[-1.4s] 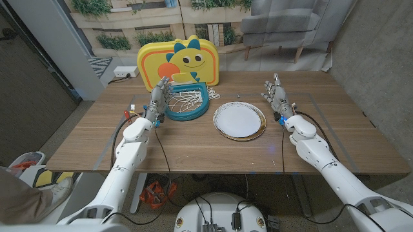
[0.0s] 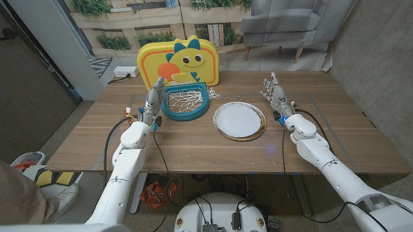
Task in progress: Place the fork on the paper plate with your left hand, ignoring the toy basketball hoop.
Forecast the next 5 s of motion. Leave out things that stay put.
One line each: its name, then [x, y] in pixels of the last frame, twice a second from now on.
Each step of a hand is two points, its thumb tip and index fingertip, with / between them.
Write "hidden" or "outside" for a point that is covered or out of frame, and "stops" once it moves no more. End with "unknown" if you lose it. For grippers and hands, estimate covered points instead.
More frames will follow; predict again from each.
left robot hand: [163, 81]/[161, 78] [160, 81]/[159, 79] [159, 82]/[157, 81] [158, 82]/[154, 82] [154, 83]/[148, 82] [153, 84]/[145, 80] [155, 86]/[142, 80] [155, 88]/[139, 80] [154, 91]/[135, 82] [152, 93]/[132, 83] [151, 94]/[130, 84]

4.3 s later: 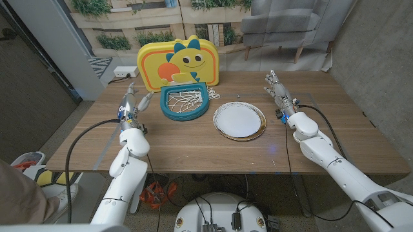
left robot hand: [153, 92]/[133, 82] [152, 93]/[131, 83] [150, 95]/[129, 84] [150, 95]/[128, 86] [149, 96]/[127, 86] [149, 97]/[127, 88] [146, 98]/[124, 90] [143, 99]/[121, 91] [141, 100]/[117, 93] [136, 101]/[113, 93] [134, 102]/[110, 93]

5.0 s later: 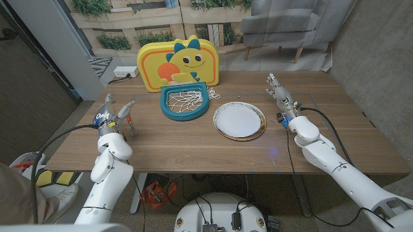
left robot hand: [134, 102]/[110, 93] [130, 104]/[108, 94] [127, 106]/[106, 95] [125, 107]/[103, 95] [124, 107]/[102, 96] [123, 108]/[102, 97] [123, 109]/[102, 98] stops

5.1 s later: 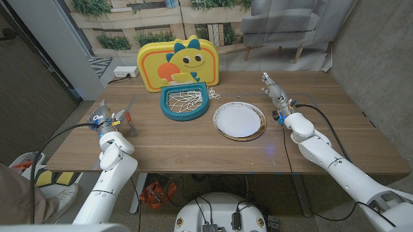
left robot hand: [125, 111]/[105, 100] [125, 111]/[105, 101] [125, 112]/[106, 102] [126, 113]/[107, 104] [127, 114]/[109, 104] [128, 115]/[111, 105] [130, 116]/[113, 106] stops

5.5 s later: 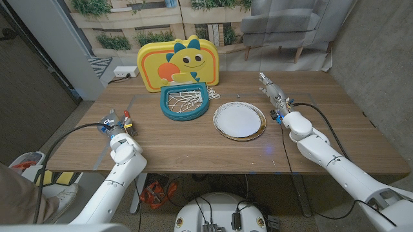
fork with red handle: [130, 123] [130, 123] [130, 123] [130, 123] [129, 123] [127, 124] [124, 124] [121, 125] stops

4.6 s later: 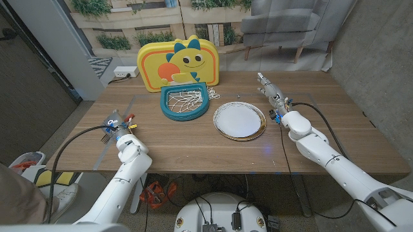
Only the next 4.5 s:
fork with red handle: [119, 128] [119, 128] [119, 128] [119, 127] [119, 125] [119, 124] [119, 121] [118, 116] [119, 113] [120, 110]
left robot hand: [131, 119]/[117, 110] [131, 119]/[117, 110] [131, 120]/[116, 110] [130, 119]/[120, 113] [130, 119]/[122, 115] [129, 119]/[121, 114] [129, 118]/[121, 111] [127, 115]/[120, 107] [128, 113]/[120, 105] [128, 110]/[121, 101]

